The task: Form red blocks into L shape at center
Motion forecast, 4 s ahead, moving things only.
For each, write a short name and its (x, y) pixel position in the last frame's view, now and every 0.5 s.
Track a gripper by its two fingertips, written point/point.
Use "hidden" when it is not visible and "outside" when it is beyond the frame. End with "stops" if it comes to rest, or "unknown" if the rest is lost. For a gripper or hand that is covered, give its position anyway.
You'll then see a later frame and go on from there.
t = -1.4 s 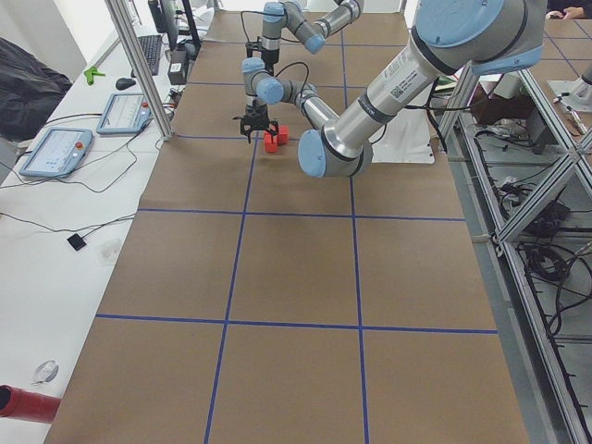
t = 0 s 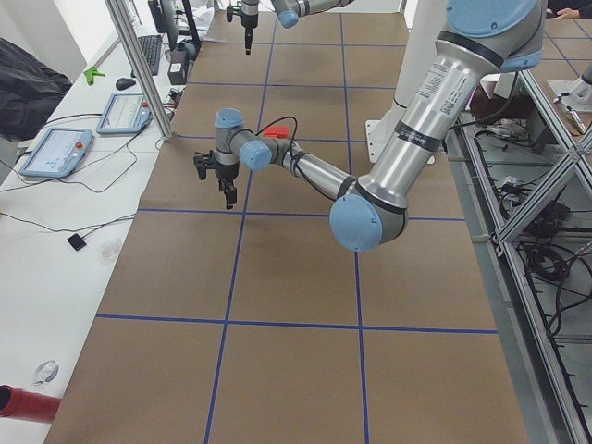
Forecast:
robot's left gripper: (229, 208)/(222, 191) (219, 256)/(222, 234) (223, 308)/(234, 280) (243, 337)/(252, 305) (255, 328)/(263, 296) (265, 316)/(271, 284) (268, 320)/(273, 287) stops
robot's right gripper: (248, 53)/(249, 42) (255, 29)/(255, 19) (267, 18)/(267, 9) (277, 14)/(277, 7) (281, 13)/(283, 7) (281, 13)/(283, 6) (281, 8)/(283, 1) (288, 7)/outside (288, 7)/outside

